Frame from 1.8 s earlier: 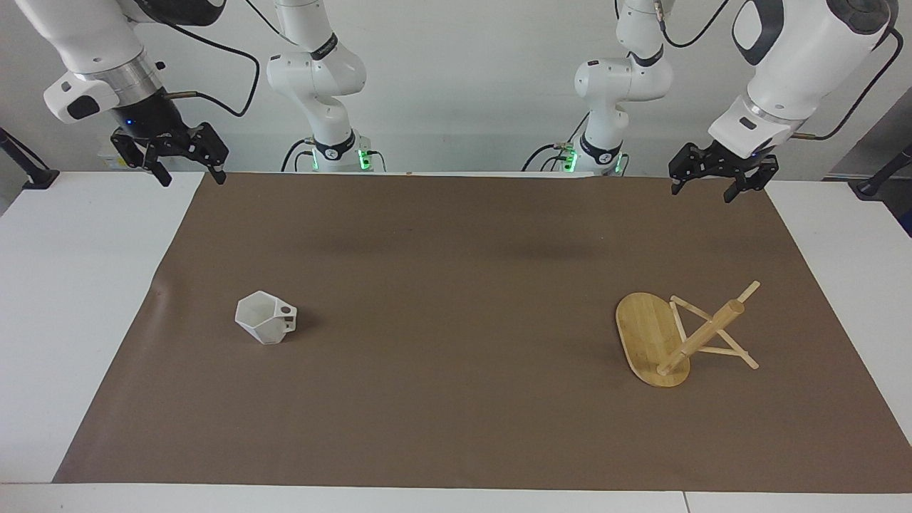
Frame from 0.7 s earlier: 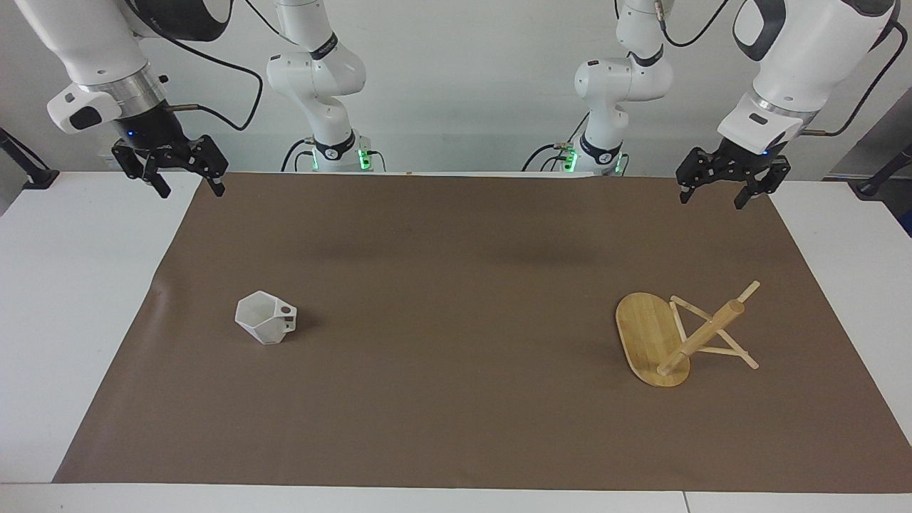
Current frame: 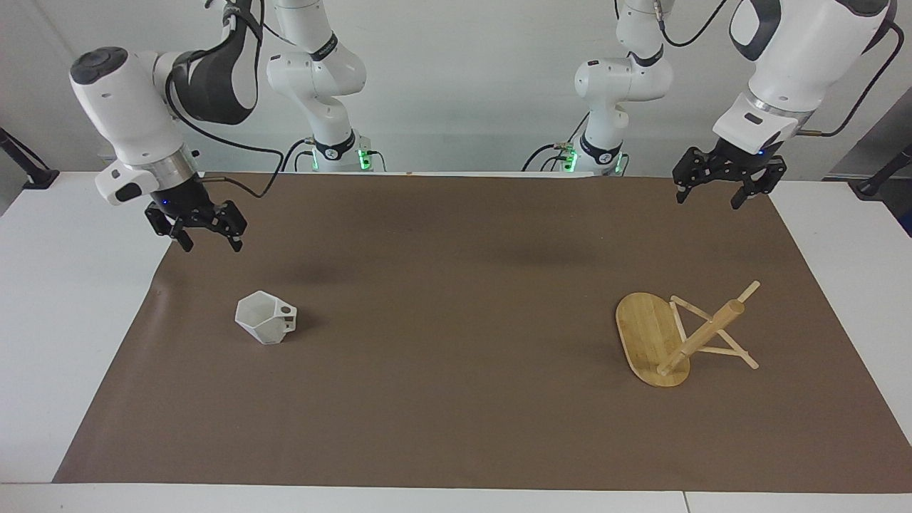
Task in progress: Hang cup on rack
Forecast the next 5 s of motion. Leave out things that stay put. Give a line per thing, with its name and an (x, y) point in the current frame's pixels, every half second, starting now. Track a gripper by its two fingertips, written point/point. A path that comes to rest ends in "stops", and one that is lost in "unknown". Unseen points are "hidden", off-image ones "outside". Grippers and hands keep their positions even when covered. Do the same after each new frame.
white hexagonal cup: (265, 316) (265, 316) (265, 316) (263, 316) (264, 313) (276, 296) (338, 262) (440, 232) (505, 185) (526, 163) (542, 162)
robot's left gripper: (683, 199)/(734, 203) (678, 199)/(730, 204) (678, 199)/(729, 204) (678, 199)/(729, 204) (677, 199)/(728, 204) (677, 199)/(728, 204) (677, 199)/(728, 204) (673, 198)/(724, 204) (667, 197)/(718, 213) (652, 201)/(695, 234) (617, 187)/(647, 224)
robot's right gripper: (191, 247)/(237, 247) (206, 289)/(249, 290) (208, 316)/(250, 318) (220, 315)/(250, 316) (237, 310)/(240, 310) (249, 295)/(252, 295) (305, 266)/(308, 265) (420, 235)/(423, 234) (487, 192)/(491, 191) (493, 177)/(496, 175) (521, 177)/(524, 174)

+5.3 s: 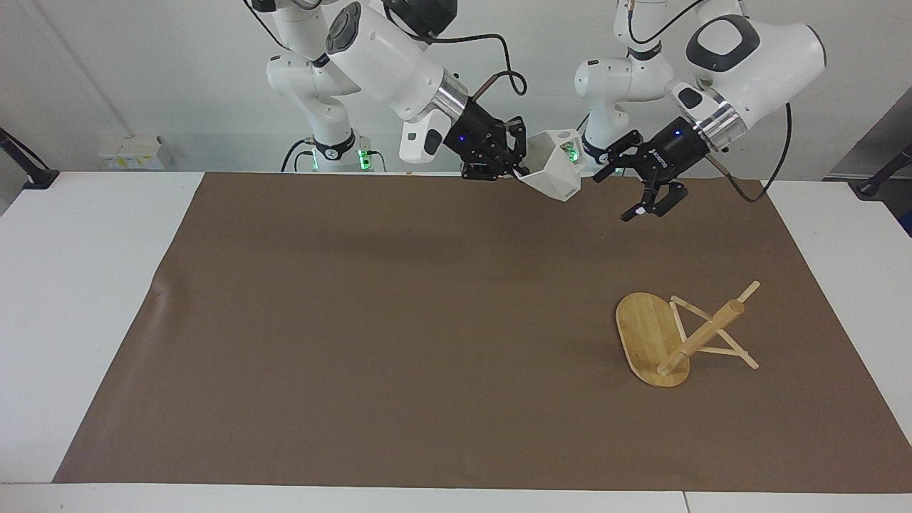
white hexagonal cup: (550, 164) (553, 170) (553, 170) (553, 170) (553, 170) (556, 168) (563, 177) (580, 209) (601, 260) (630, 294) (651, 309)
robot's left gripper: (598, 181)/(624, 217) (561, 180)/(586, 213) (547, 178)/(574, 211) (547, 183)/(566, 207) (547, 183)/(566, 207) (549, 181)/(569, 205) (557, 192)/(580, 214) (578, 220)/(607, 239) (590, 261)/(621, 279) (607, 290)/(639, 305) (628, 305)/(662, 319)
robot's right gripper: (524, 178)/(527, 176) (525, 184)/(528, 182) (526, 184)/(529, 181) (525, 184)/(528, 182) (526, 184)/(529, 182) (510, 192)/(541, 169) (492, 193)/(533, 165) (407, 177)/(447, 153) (304, 204)/(352, 202) (211, 206)/(258, 216) (192, 206)/(240, 216)

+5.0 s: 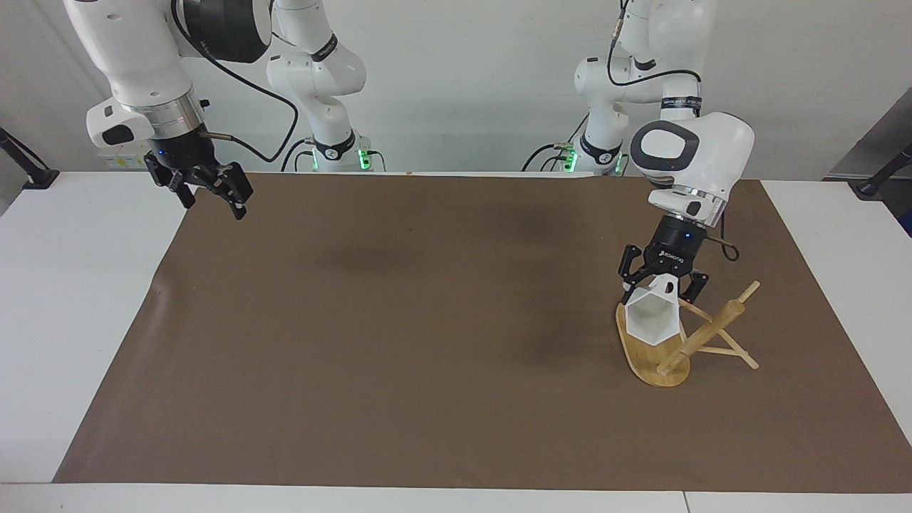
white hexagonal cup: (653, 311) (657, 317) (669, 321) (672, 327) (672, 330) (675, 330) stops
robot's left gripper: (628, 306)/(662, 319) (628, 310)/(661, 323) (640, 314)/(672, 326) (639, 319)/(668, 328) (637, 323)/(664, 330) (634, 317)/(673, 329) (662, 311)/(703, 326) (681, 271)/(726, 280) (700, 203)/(750, 208) (696, 188)/(748, 194) (700, 200)/(753, 207)
robot's right gripper: (192, 205)/(239, 215) (167, 191)/(217, 200) (173, 169)/(223, 176) (176, 170)/(228, 175) (176, 171)/(227, 176) (177, 171)/(229, 176) (177, 168)/(228, 173) (172, 157)/(224, 162) stops

